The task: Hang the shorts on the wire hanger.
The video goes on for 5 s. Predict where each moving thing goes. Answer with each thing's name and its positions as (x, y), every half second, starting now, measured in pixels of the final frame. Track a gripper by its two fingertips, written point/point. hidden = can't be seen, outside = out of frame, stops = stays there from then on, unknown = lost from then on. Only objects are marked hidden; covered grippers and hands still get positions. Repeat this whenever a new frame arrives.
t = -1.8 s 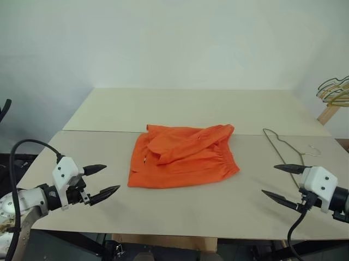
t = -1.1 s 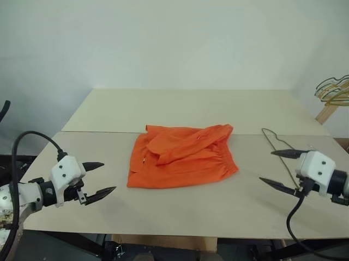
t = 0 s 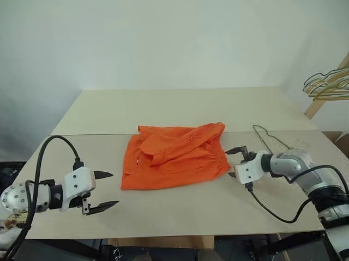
orange shorts: (175, 157) (172, 157) (168, 158) (165, 159) (165, 159) (165, 168) (173, 126) (179, 17) (180, 107) (178, 152) (178, 165)
green wire hanger: (280, 150) (275, 148) (270, 146) (265, 143) (263, 142) (266, 144) (273, 144) (271, 142) (265, 141) (270, 145) (274, 147)
left gripper: (113, 175)/(119, 201) (115, 176)/(119, 203) (122, 175)/(123, 200) (124, 175)/(122, 199) (121, 179)/(120, 193) (115, 182)/(115, 185) (107, 180)/(107, 184) outside (122, 152)/(122, 154) (118, 186)/(118, 188) (117, 201)/(116, 211)
right gripper: (225, 153)/(228, 173) (223, 160)/(225, 168) (219, 164)/(220, 167) (216, 164)/(217, 167) (215, 165)/(216, 169) (218, 168)/(219, 173) (235, 104)/(236, 107) (264, 0)/(267, 1) (235, 107)/(235, 110) (231, 163)/(232, 167) (237, 177)/(242, 186)

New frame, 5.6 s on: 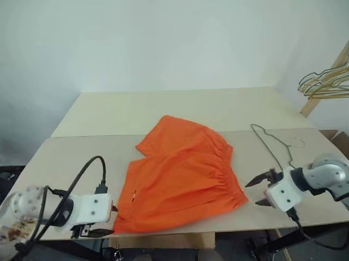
orange shorts: (178, 177) (176, 178) (170, 179) (169, 179) (169, 179) (170, 179) (174, 179) stops
green wire hanger: (279, 148) (277, 145) (267, 142) (261, 141) (258, 141) (251, 121) (194, 97) (177, 92) (174, 93) (158, 70) (160, 66)
left gripper: (118, 210)/(115, 232) (134, 173)/(133, 194) (156, 158)/(158, 180) (160, 159)/(163, 181) (160, 163)/(163, 185) (159, 134)/(168, 147) (164, 99)/(168, 102) (160, 91)/(163, 92) (158, 90)/(160, 91) (136, 66)/(139, 68) (134, 62)/(136, 65)
right gripper: (245, 187)/(255, 203) (258, 147)/(254, 160) (268, 140)/(262, 152) (267, 148)/(263, 156) (264, 157)/(263, 161) (257, 141)/(257, 149) (209, 134)/(209, 137) (196, 134)/(196, 136) (198, 131)/(192, 139) (216, 142)/(212, 152) (201, 137)/(201, 152)

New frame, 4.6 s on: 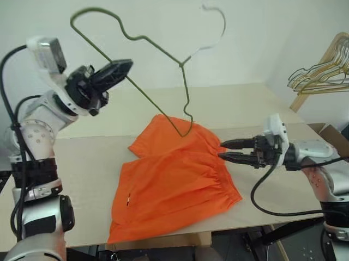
green wire hanger: (154, 64) (161, 66) (165, 72) (166, 72) (217, 88) (276, 162) (277, 190) (275, 192) (265, 193) (259, 186) (249, 173)
left gripper: (131, 60)/(133, 63) (135, 63)/(137, 65) (138, 67)/(140, 70) (140, 70)/(142, 72) (142, 149)/(149, 167) (161, 155)/(162, 182) (162, 157)/(161, 185) (162, 157)/(161, 185) (162, 158)/(161, 187) stops
right gripper: (220, 145)/(218, 155) (196, 135)/(196, 152) (188, 136)/(188, 152) (188, 143)/(187, 145) (216, 147)/(215, 150) (284, 204)/(284, 206) (291, 235)/(290, 237) (290, 237)/(289, 239) (280, 236)/(279, 238) (275, 227)/(274, 229) (263, 211)/(262, 213)

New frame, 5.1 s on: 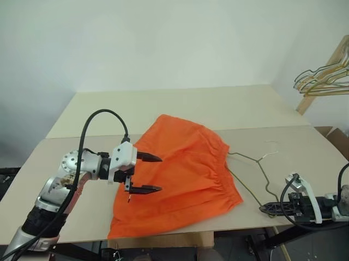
orange shorts: (175, 178) (175, 177) (179, 173) (178, 170) (173, 174) (169, 175) (166, 177) (164, 178) (162, 179) (161, 177) (160, 175)
green wire hanger: (247, 171) (240, 163) (238, 150) (228, 135) (213, 134) (203, 135) (198, 135) (195, 135) (192, 134) (190, 131) (189, 127)
left gripper: (162, 160)/(162, 189) (162, 162)/(162, 190) (162, 162)/(162, 191) (165, 89)/(171, 116) (173, 92)/(170, 116) (174, 111)/(168, 131) (173, 122)/(168, 137) (171, 130)/(170, 136) (170, 133)/(170, 136) (168, 130)/(168, 133) (166, 127)/(168, 129)
right gripper: (260, 207)/(259, 209) (248, 196)/(248, 198) (243, 185)/(243, 187) (239, 176)/(239, 178) (234, 170)/(234, 172) (229, 168)/(229, 170) (225, 165)/(225, 168) (224, 163)/(224, 166) (222, 160)/(222, 163) (233, 157)/(231, 166) (244, 161)/(239, 171)

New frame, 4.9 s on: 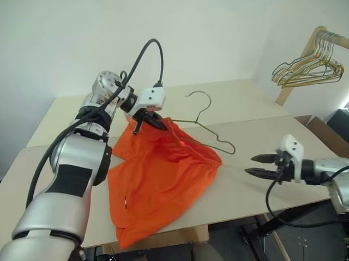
orange shorts: (160, 176) (162, 175) (161, 175) (163, 172) (168, 169) (169, 171) (175, 170) (179, 169) (182, 166) (194, 149) (196, 152)
green wire hanger: (189, 127) (190, 124) (190, 123) (189, 118) (183, 119) (177, 125) (173, 126) (174, 125) (176, 124) (183, 109) (185, 116)
left gripper: (166, 127)/(167, 130) (167, 125)/(168, 127) (167, 125)/(168, 127) (166, 122)/(167, 124) (160, 121)/(161, 124) (155, 124)/(155, 127) (150, 125)/(151, 127) (152, 119)/(153, 122) (151, 119)/(151, 121) (159, 111)/(159, 113) (161, 118)/(162, 120)
right gripper: (251, 159)/(245, 170) (216, 169)/(213, 173) (210, 172)/(209, 174) (216, 166)/(215, 168) (225, 157)/(224, 159) (225, 155)/(225, 157) (233, 146)/(233, 149) (233, 153)/(233, 156) (230, 128)/(230, 130) (225, 117)/(224, 120) (225, 112)/(222, 118)

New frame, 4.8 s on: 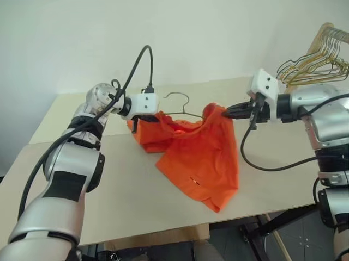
orange shorts: (194, 151) (198, 152) (198, 151) (198, 151) (199, 150) (207, 144) (213, 139) (211, 139) stops
green wire hanger: (182, 116) (190, 115) (191, 113) (192, 111) (196, 110) (207, 95) (216, 83) (213, 85) (210, 88) stops
left gripper: (159, 119)/(160, 121) (165, 117)/(166, 120) (163, 112)/(165, 119) (161, 107)/(164, 119) (158, 102)/(161, 116) (155, 96)/(161, 108) (153, 92)/(160, 104) (156, 99)/(158, 105) (155, 102)/(156, 105) stops
right gripper: (223, 111)/(222, 114) (227, 113)/(222, 123) (227, 114)/(223, 122) (228, 115)/(223, 122) (230, 119)/(226, 123) (240, 110)/(238, 114) (248, 103)/(246, 106) (245, 104)/(244, 107) (243, 107)/(241, 110) stops

